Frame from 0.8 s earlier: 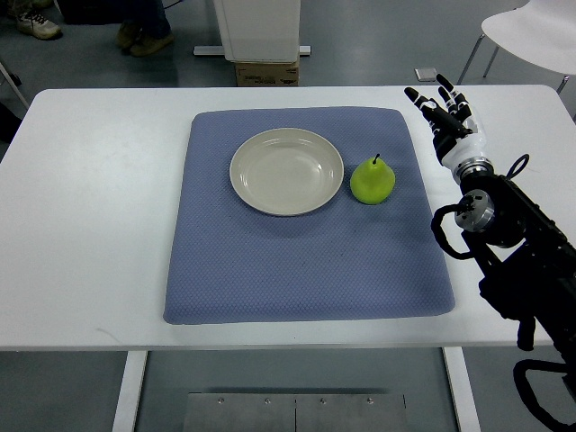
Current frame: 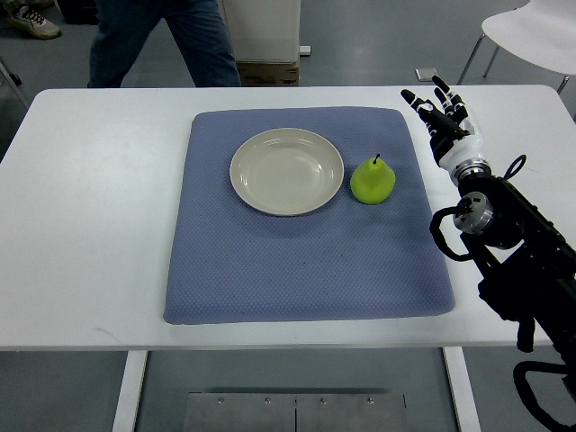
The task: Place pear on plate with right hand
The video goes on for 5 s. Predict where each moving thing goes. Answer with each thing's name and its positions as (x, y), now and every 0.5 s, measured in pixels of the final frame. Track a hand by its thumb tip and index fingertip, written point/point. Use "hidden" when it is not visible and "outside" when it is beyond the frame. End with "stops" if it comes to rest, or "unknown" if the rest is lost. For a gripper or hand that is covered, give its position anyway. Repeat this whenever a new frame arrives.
right robot hand: (403, 92)/(435, 78) (406, 91)/(437, 78) (408, 90)/(440, 77) (398, 95)/(427, 75) (378, 104)/(404, 73) (358, 113)/(381, 71) (350, 127)/(370, 78) (348, 144)/(365, 90) (350, 162)/(365, 108) (350, 181)/(363, 128) (349, 194)/(361, 142)

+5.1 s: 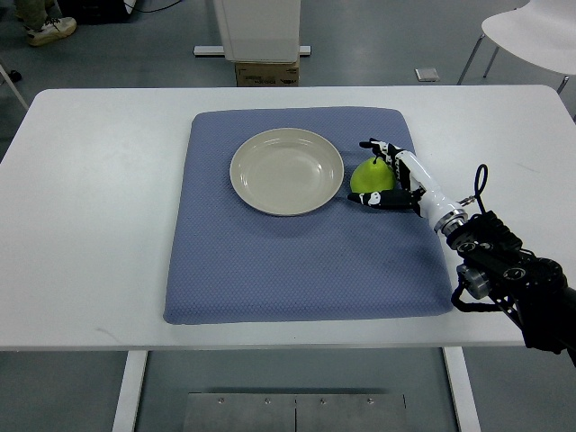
green pear: (373, 181) (370, 156) (368, 131) (337, 107) (312, 105) (308, 129) (305, 158) (307, 161) (306, 183) (306, 188) (306, 188)
right robot hand: (349, 196)/(361, 144) (347, 172)/(360, 123) (345, 147)/(359, 101) (314, 124)/(327, 79) (291, 124)/(300, 81) (287, 147)/(295, 106) (286, 175)/(291, 134) (287, 178)/(292, 136) (287, 184)/(292, 133) (271, 187)/(273, 132) (295, 176)/(297, 120)

